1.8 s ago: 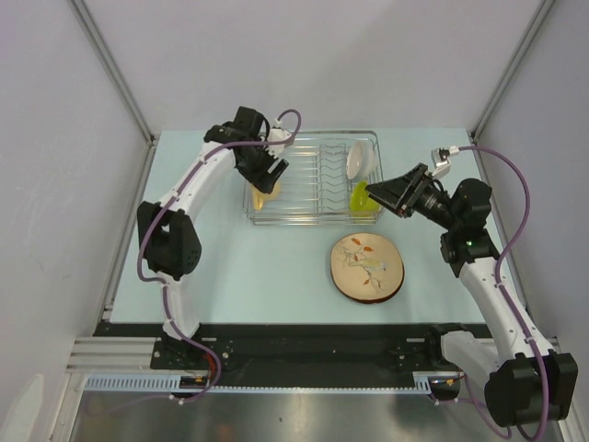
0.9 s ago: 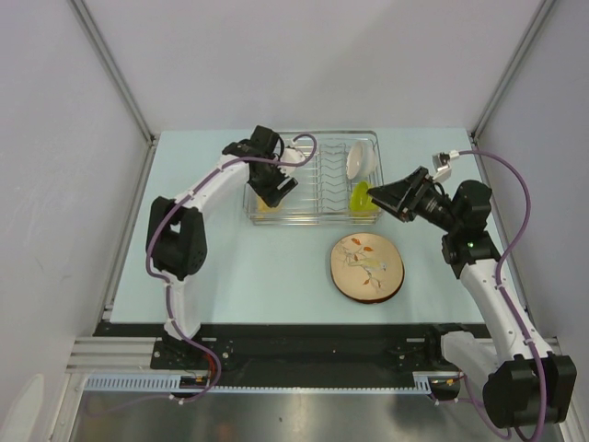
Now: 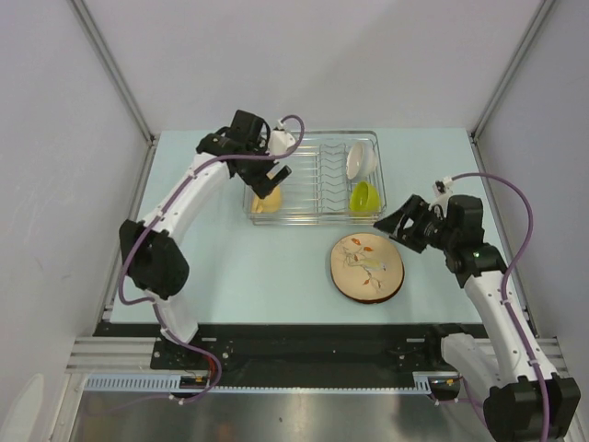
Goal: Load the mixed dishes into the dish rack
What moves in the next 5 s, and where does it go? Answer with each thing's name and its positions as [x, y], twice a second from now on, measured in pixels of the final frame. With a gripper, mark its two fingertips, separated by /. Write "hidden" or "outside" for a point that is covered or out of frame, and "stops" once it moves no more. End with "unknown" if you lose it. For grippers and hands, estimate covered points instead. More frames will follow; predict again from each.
beige bird-patterned plate: [367, 266] [367, 266] [367, 266] [367, 266] [367, 266] [367, 266] [366, 265] [364, 262] [361, 258] [361, 256] [356, 255]
robot's left gripper: [250, 169]/[270, 192] [285, 228]/[296, 258] [310, 233]/[317, 262] [317, 229]/[324, 257] [323, 228]/[329, 256] [324, 229]/[330, 257] [324, 228]/[330, 257] [320, 227]/[326, 256] [316, 228]/[321, 257] [318, 232]/[322, 260] [332, 227]/[338, 257]
robot's right gripper: [376, 225]/[390, 235] [390, 269]/[411, 281] [394, 271]/[415, 287] [389, 264]/[405, 280] [389, 267]/[403, 281] [386, 267]/[400, 281] [385, 267]/[399, 281] [377, 264]/[389, 276] [372, 257]/[381, 267] [370, 261]/[376, 268] [369, 271]/[369, 271]

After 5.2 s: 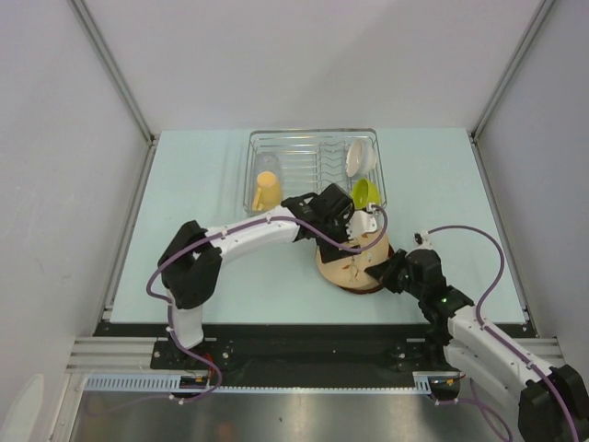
beige bird-patterned plate: [352, 255] [351, 256] [326, 232] [325, 141] [313, 132] [321, 137] [316, 144] [313, 146] [313, 147] [314, 148] [320, 144]
robot's left gripper: [331, 226]/[338, 256] [300, 184]/[315, 213] [268, 166]/[287, 188] [238, 191]/[259, 208] [238, 199]/[258, 211] [243, 199]/[262, 209] stops
robot's right gripper: [368, 270]/[368, 271] [369, 272]/[370, 272] [354, 247]/[355, 247] [359, 143]/[360, 143] [341, 129]/[341, 128] [356, 129]/[357, 129] [348, 137]/[348, 137] [344, 140]/[345, 140] [344, 140]/[345, 139] [345, 140]/[345, 139] [352, 135]/[352, 134]

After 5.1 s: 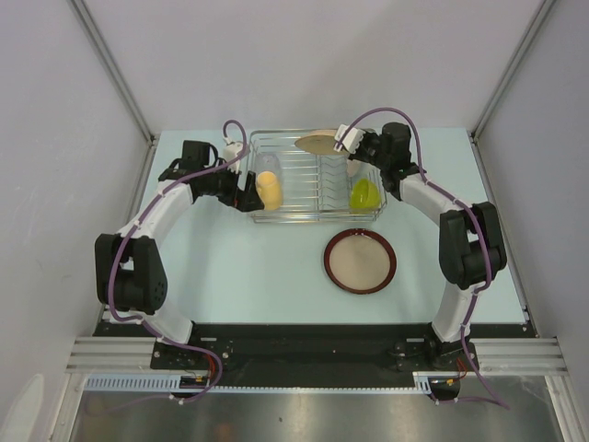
beige bird-patterned plate: [321, 143] [321, 145] [320, 154] [320, 153] [320, 151] [321, 154] [325, 158] hidden hidden [321, 154] [323, 150]
robot's right gripper: [352, 136]/[353, 135] [351, 140]/[351, 139] [348, 145]/[349, 144] [345, 145]/[364, 122] [342, 139]/[365, 117] [330, 133]/[355, 111] [320, 137]/[344, 112] [294, 174]/[306, 143] [309, 170]/[320, 142] [319, 140]/[336, 114] [328, 132]/[349, 110]

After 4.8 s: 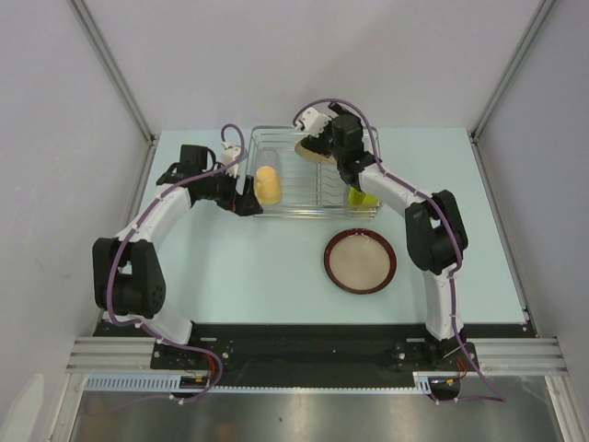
red-rimmed plate: [360, 262] [360, 262] [360, 262] [360, 262] [360, 262] [360, 262] [358, 260] [360, 256] [362, 247] [361, 250] [362, 259]
robot's left gripper: [243, 201]/[262, 210] [243, 201]/[262, 210] [243, 201]/[262, 211] [244, 191]/[262, 203] [277, 206]/[290, 229] [301, 222]/[308, 250] [309, 227]/[313, 255] [322, 230]/[322, 258] [331, 234]/[329, 262] [327, 233]/[326, 262] [286, 195]/[295, 224]
robot's right gripper: [325, 136]/[343, 112] [330, 134]/[352, 113] [337, 129]/[364, 108] [388, 163]/[424, 163] [381, 248]/[408, 262] [378, 268]/[399, 287] [377, 254]/[387, 275] [378, 251]/[388, 273] [379, 252]/[387, 266] [383, 265]/[383, 265] [392, 275]/[392, 275]

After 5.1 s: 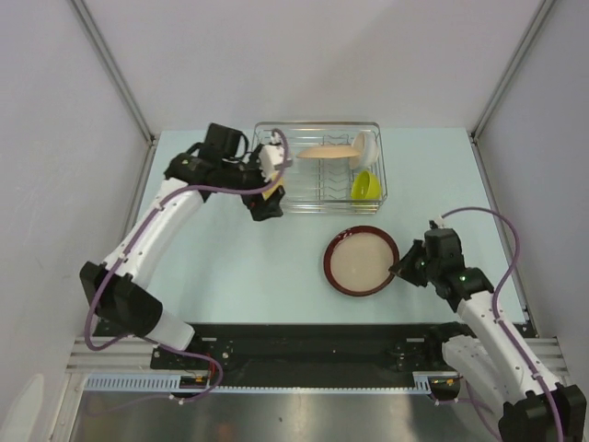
red-rimmed plate: [362, 261] [342, 189] [321, 149] [328, 157] [335, 163] [333, 171] [331, 179] [330, 181] [332, 184] stops
robot's left gripper: [271, 186]/[283, 214] [245, 194]/[261, 211] [238, 193]/[255, 207] [238, 191]/[255, 205] [238, 191]/[255, 205] [239, 192]/[256, 205] [238, 191]/[255, 205] [237, 191]/[254, 204] [232, 189]/[252, 201] [224, 185]/[248, 197] [219, 190]/[244, 202]
robot's right gripper: [392, 269]/[392, 269] [377, 178]/[377, 178] [339, 129]/[339, 129] [343, 146]/[343, 146] [348, 149]/[348, 149] [342, 161]/[342, 161] [344, 164]/[344, 164] [345, 167]/[348, 162] [352, 177]/[377, 153] [363, 186]/[397, 179] [370, 197]/[404, 195]

